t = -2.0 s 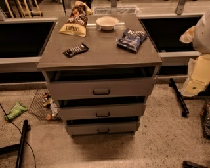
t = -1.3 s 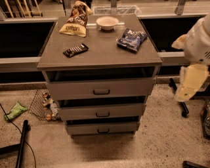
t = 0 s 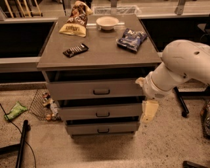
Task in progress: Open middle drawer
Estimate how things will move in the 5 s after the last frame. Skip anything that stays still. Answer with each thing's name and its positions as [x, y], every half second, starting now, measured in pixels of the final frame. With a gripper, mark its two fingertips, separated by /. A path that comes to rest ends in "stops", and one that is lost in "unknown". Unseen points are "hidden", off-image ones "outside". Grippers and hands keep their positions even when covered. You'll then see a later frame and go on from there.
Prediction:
robot gripper: [136, 82]/[144, 122] [134, 89]/[142, 127] [133, 106]/[140, 139] [129, 112]/[137, 142] [126, 115]/[135, 143] [123, 112]/[132, 141] [119, 107]/[130, 137] [117, 105]/[127, 134] [116, 102]/[125, 130] [116, 100]/[123, 127] [117, 101]/[120, 126]

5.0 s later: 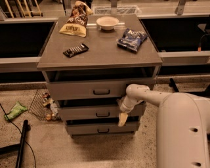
gray drawer with black handle: [102, 110] [102, 110] [102, 111] [102, 113] [102, 114] [102, 114] [102, 114] [102, 114] [102, 114] [102, 117] [103, 120]
robot gripper: [117, 101]/[120, 126] [117, 103]/[117, 121] [116, 107]/[117, 116] [116, 112]/[118, 119] [116, 113]/[118, 120] [115, 110]/[117, 121] [115, 104]/[118, 126] [117, 104]/[121, 131] [116, 108]/[122, 135] [116, 117]/[120, 134] [116, 126]/[119, 133]

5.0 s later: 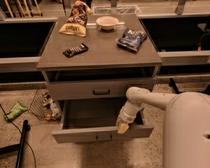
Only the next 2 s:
robot gripper: [116, 126]/[119, 133] [116, 126]/[121, 138] [115, 116]/[123, 142] [118, 122]/[124, 147] [120, 129]/[124, 151]

